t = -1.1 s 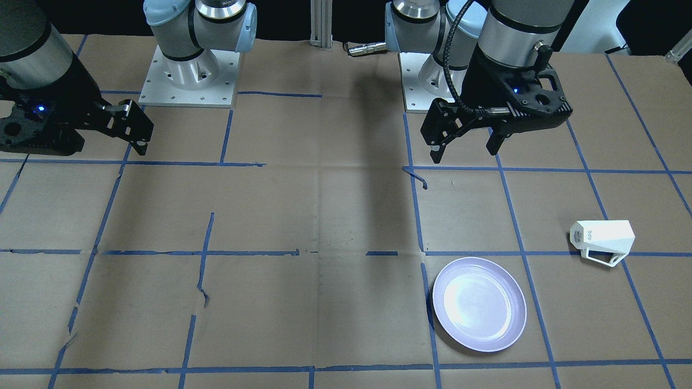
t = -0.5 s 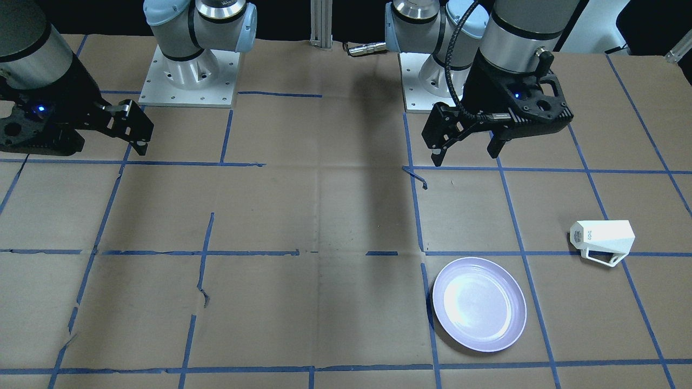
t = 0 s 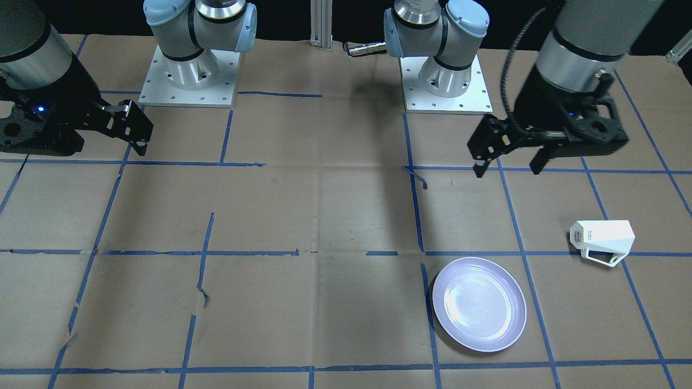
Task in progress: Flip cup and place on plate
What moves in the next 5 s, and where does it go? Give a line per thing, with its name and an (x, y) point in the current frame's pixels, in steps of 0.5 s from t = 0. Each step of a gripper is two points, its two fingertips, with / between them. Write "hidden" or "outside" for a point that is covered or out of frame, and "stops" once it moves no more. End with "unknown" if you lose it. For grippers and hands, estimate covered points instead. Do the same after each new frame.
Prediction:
white faceted cup: (602, 239) (602, 239) (602, 239) (602, 239) (602, 239) (602, 239) (602, 239) (603, 239) (604, 240) (633, 220) (648, 216)
robot's left gripper: (531, 171)/(480, 173) (661, 193)/(611, 190) outside outside (680, 231)/(675, 217) (642, 237)/(649, 222) (625, 239)/(635, 223) (621, 241)/(631, 227) (622, 236)/(623, 234) (654, 216)/(655, 215) (678, 197)/(679, 196)

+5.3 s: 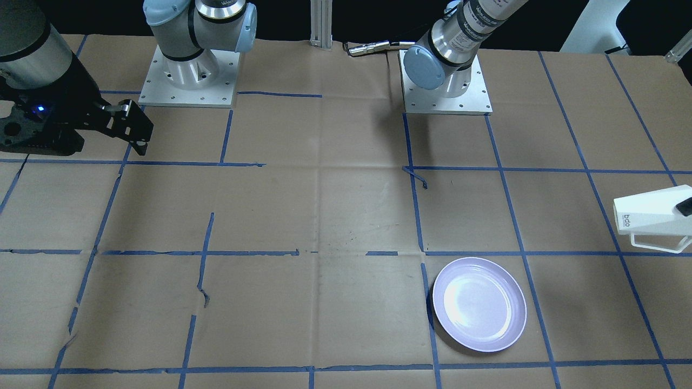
white faceted cup: (655, 215) (604, 257) (549, 285) (522, 289) (494, 293) (488, 293) stops
robot's left gripper: (675, 213)/(675, 213) (615, 261)/(614, 261) (525, 283)/(523, 283) (495, 302)/(493, 302) (476, 299)/(474, 299) (482, 297)/(470, 297) (507, 271)/(464, 272) (495, 200)/(444, 200) (483, 154)/(431, 152) (485, 148)/(433, 146) (484, 145)/(431, 142)

